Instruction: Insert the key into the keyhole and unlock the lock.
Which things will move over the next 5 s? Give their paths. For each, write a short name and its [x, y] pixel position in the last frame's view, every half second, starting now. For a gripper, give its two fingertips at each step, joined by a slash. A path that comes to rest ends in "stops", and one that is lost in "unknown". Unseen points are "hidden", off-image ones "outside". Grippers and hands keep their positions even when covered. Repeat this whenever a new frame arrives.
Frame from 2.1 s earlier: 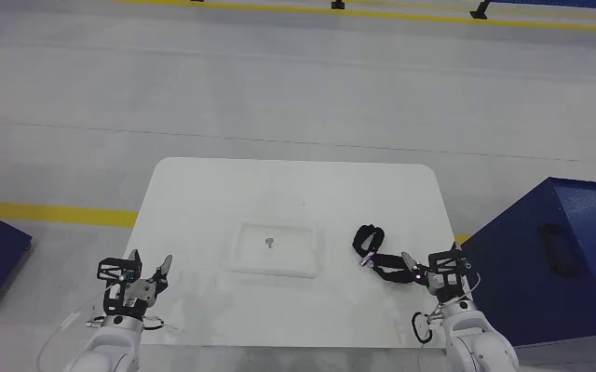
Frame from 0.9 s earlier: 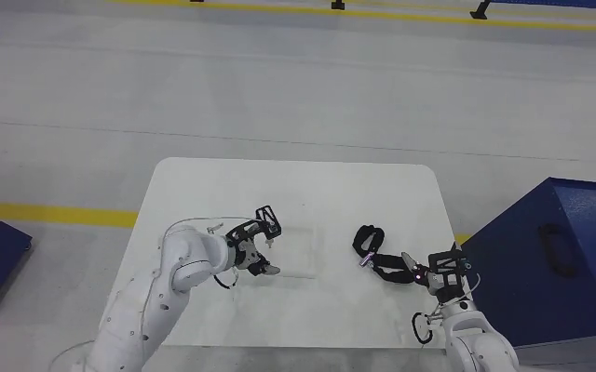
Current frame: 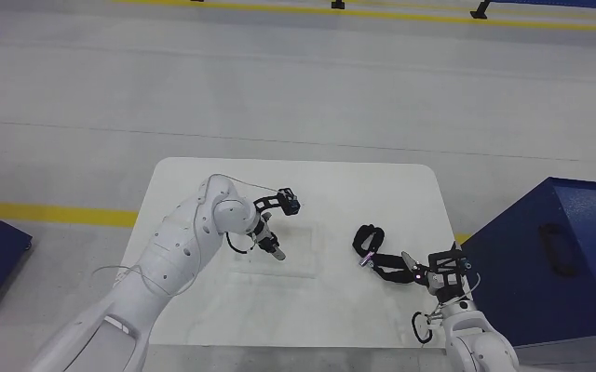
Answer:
robot's left gripper: [265, 219]/[285, 259] [262, 222]/[279, 263] [266, 233]/[274, 258] [268, 236]/[272, 249] [271, 242]/[271, 242] [270, 235]/[270, 235] [258, 236]/[258, 236] [269, 231]/[269, 231] stops
robot's right gripper: [400, 254]/[455, 245] [400, 254]/[455, 245] [400, 254]/[455, 245] [400, 254]/[455, 245] [400, 254]/[455, 245] [400, 254]/[455, 245] [400, 254]/[455, 245] [400, 254]/[455, 245] [400, 254]/[455, 245] [380, 270]/[415, 247] [379, 276]/[417, 245]

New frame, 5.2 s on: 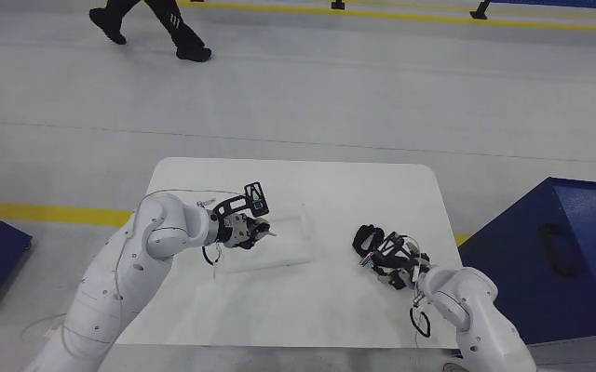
black sleeved chain lock: [382, 257] [382, 257] [381, 257] [383, 258] [384, 263] [383, 269] [383, 272] [383, 273] [383, 273] [384, 276] [365, 290]
robot's right gripper: [377, 280]/[413, 248] [369, 275]/[395, 247] [365, 278]/[390, 251] [372, 269]/[376, 265] [368, 268]/[369, 267] [384, 272]/[385, 272] [382, 280]/[392, 267] [382, 277]/[397, 255] [379, 283]/[392, 261] [383, 278]/[384, 277] [369, 293]/[369, 293]

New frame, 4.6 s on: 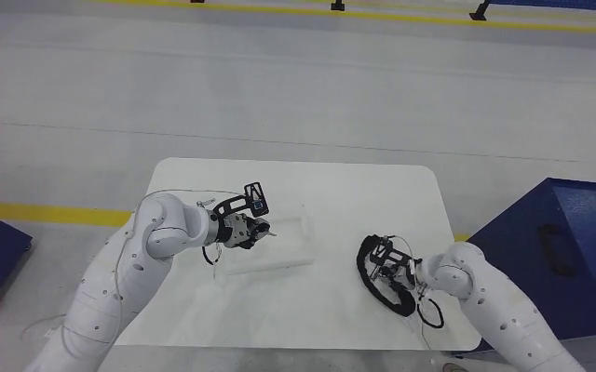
black sleeved chain lock: [384, 276] [360, 294] [359, 294] [359, 295] [359, 295] [359, 295] [358, 294] [356, 295] [352, 298] [349, 302] [346, 299]
robot's right gripper: [383, 281]/[384, 280] [363, 296]/[364, 295] [387, 276]/[387, 276] [381, 277]/[386, 251] [388, 301]/[376, 248] [367, 294]/[361, 269] [365, 288]/[363, 281] [364, 284]/[364, 283] [349, 284]/[349, 284] [355, 290]/[355, 289] [353, 289]/[353, 289]

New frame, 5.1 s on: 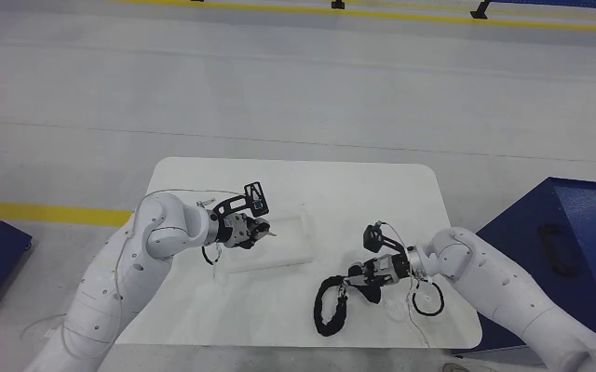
small silver key: [271, 233] [271, 233] [271, 233] [271, 233] [271, 233] [271, 233] [271, 233] [273, 230] [295, 212] [313, 220] [322, 229]
black sleeved chain lock: [346, 298] [359, 272] [365, 259] [363, 252] [365, 240] [374, 243] [371, 247] [371, 249] [372, 252] [364, 262] [363, 265]
robot's left gripper: [269, 232]/[269, 232] [269, 232]/[269, 232] [269, 232]/[269, 232] [269, 232]/[269, 232] [269, 232]/[269, 232] [269, 232]/[269, 232] [269, 232]/[269, 232] [272, 228]/[272, 229] [294, 213]/[294, 214] [311, 222]/[311, 223] [325, 238]/[325, 239]
robot's right gripper: [348, 281]/[348, 280] [363, 244]/[362, 243] [373, 227]/[373, 227] [376, 213]/[375, 213] [379, 202]/[378, 203] [367, 212]/[366, 213] [367, 212]/[366, 213] [367, 212]/[366, 213] [362, 216]/[361, 217] [354, 228]/[353, 229] [354, 229]/[353, 230]

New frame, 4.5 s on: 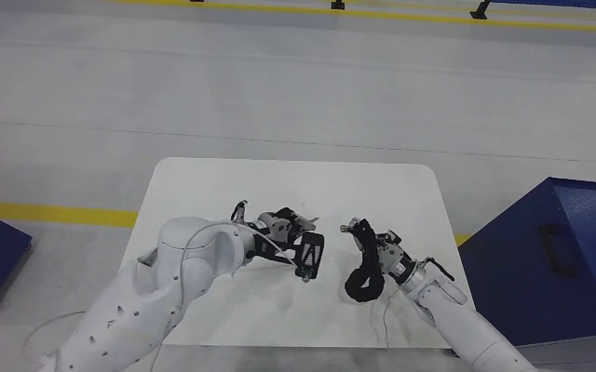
small silver key: [313, 220] [322, 229] [331, 238] [332, 239] [333, 240] [334, 241] [335, 242] [334, 234] [342, 229] stops
robot's left gripper: [311, 222]/[311, 223] [325, 238]/[325, 239] [327, 240]/[327, 240] [332, 241]/[331, 242] [331, 241]/[331, 242] [330, 242]/[330, 243] [331, 245]/[331, 246] [335, 217]/[321, 259] [325, 203]/[318, 269] [328, 193]/[340, 261] [324, 219]/[330, 200]
robot's right gripper: [354, 228]/[353, 229] [354, 229]/[353, 230] [352, 234]/[351, 235] [351, 234]/[350, 235] [351, 234]/[350, 235] [350, 235]/[349, 236] [348, 239]/[347, 240] [352, 230]/[352, 231] [364, 224]/[363, 225] [373, 222]/[372, 222] [375, 222]/[374, 222]

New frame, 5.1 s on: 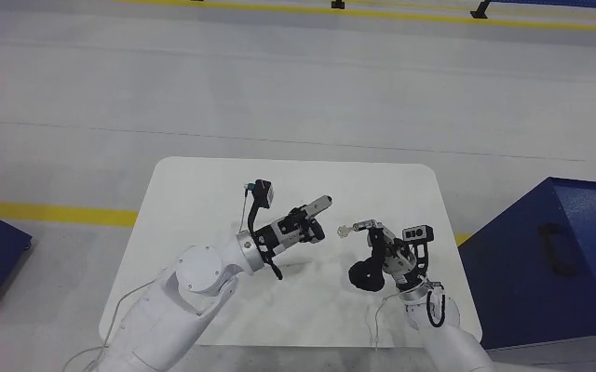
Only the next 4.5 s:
small silver key: [346, 231] [347, 232] [347, 233] [347, 234] [343, 234] [341, 241] [339, 248] [337, 246] [334, 242] [335, 241]
black sleeved chain lock: [370, 258] [369, 259] [368, 260] [367, 261] [367, 264] [365, 267] stops
robot's left gripper: [323, 224]/[329, 197] [340, 233]/[348, 222] [344, 230]/[346, 228] [347, 233]/[347, 233] [344, 234]/[344, 234] [341, 237]/[342, 238] [341, 248]/[342, 248] [338, 244]/[339, 244] stops
robot's right gripper: [375, 223]/[374, 224] [373, 225]/[372, 225] [375, 223]/[374, 224] [370, 225]/[369, 226] [365, 228]/[364, 228] [362, 232]/[361, 232] [358, 236]/[357, 237] stops

